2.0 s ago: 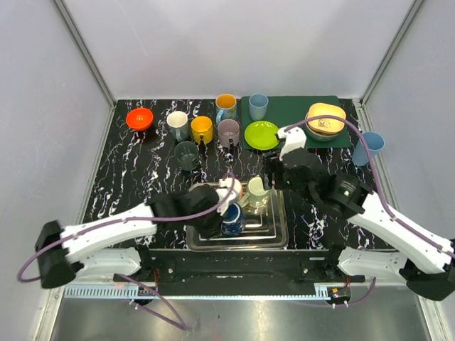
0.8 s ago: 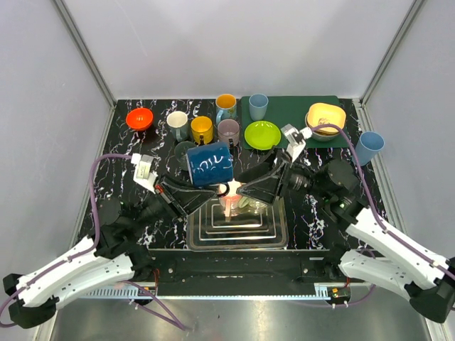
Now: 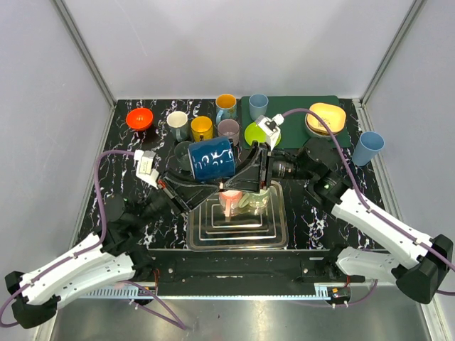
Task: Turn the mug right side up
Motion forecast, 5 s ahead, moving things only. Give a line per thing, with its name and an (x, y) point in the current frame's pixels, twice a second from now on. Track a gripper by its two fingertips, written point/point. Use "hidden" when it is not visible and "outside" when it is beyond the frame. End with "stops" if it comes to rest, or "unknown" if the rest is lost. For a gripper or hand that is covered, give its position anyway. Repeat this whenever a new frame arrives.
dark blue mug: (212, 160) (212, 156) (214, 144) (217, 127) (216, 145) (213, 151) stops
robot's left gripper: (219, 184)/(219, 185) (220, 181)/(221, 182) (209, 184)/(212, 194) (161, 180)/(172, 177) (141, 188)/(153, 181) (148, 189)/(163, 182) (168, 191)/(188, 189) (212, 195)/(229, 201) (224, 195)/(236, 200) (228, 199)/(231, 200) (220, 199)/(222, 200)
robot's right gripper: (224, 185)/(223, 180) (222, 184)/(221, 183) (219, 175)/(220, 173) (225, 142)/(229, 141) (226, 163)/(229, 162) (219, 163)/(222, 162) (216, 162)/(232, 157) (257, 149)/(277, 146) (261, 166)/(281, 162) (260, 166)/(280, 161) (257, 167)/(276, 163)

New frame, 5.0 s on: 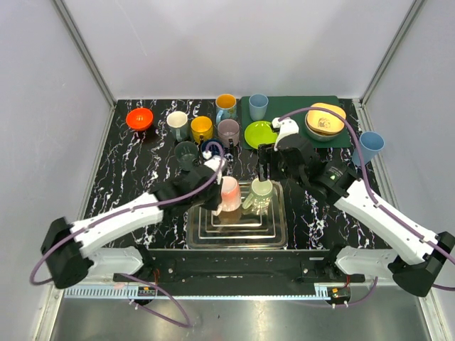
pink mug: (228, 195) (222, 173) (221, 164) (223, 162) (211, 155) (201, 120) (166, 151) (162, 171) (165, 175) stops
robot's left gripper: (218, 198)/(221, 199) (207, 189)/(209, 189) (210, 174)/(211, 174) (213, 177)/(213, 177) (209, 174)/(209, 174) (157, 174)/(165, 169) (123, 192)/(135, 181) (115, 197)/(126, 185) (119, 197)/(131, 185) (129, 191)/(144, 181) (221, 202)/(238, 209)
robot's right gripper: (256, 167)/(275, 163) (253, 190)/(266, 185) (231, 208)/(234, 205) (219, 187)/(222, 184) (214, 177)/(215, 177) (206, 144)/(209, 143) (176, 171)/(178, 169) (175, 183)/(177, 181) (173, 187)/(182, 179) (193, 174)/(209, 162) (267, 180)/(286, 174)

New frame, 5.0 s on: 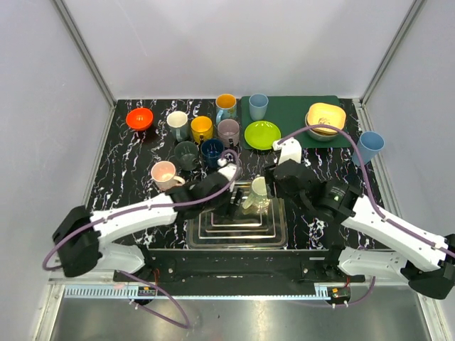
pale green mug: (261, 193) (261, 193) (261, 193) (262, 190) (250, 171) (242, 149) (238, 150) (235, 149) (234, 145) (248, 145) (248, 153)
robot's left gripper: (223, 202)/(240, 210) (243, 194)/(257, 208) (247, 190)/(257, 201) (253, 200)/(253, 201) (241, 181)/(243, 182) (239, 165)/(239, 166) (236, 168)/(235, 168) (234, 170)/(233, 171) (230, 172)/(229, 176) (171, 169)/(183, 170) (161, 181)/(179, 177)
robot's right gripper: (267, 181)/(287, 175) (275, 181)/(295, 176) (276, 181)/(296, 176) (276, 181)/(295, 176) (288, 179)/(306, 178) (246, 199)/(256, 191) (239, 182)/(244, 175) (234, 178)/(235, 174) (233, 177)/(233, 176) (254, 148)/(257, 148) (254, 170)/(257, 170)

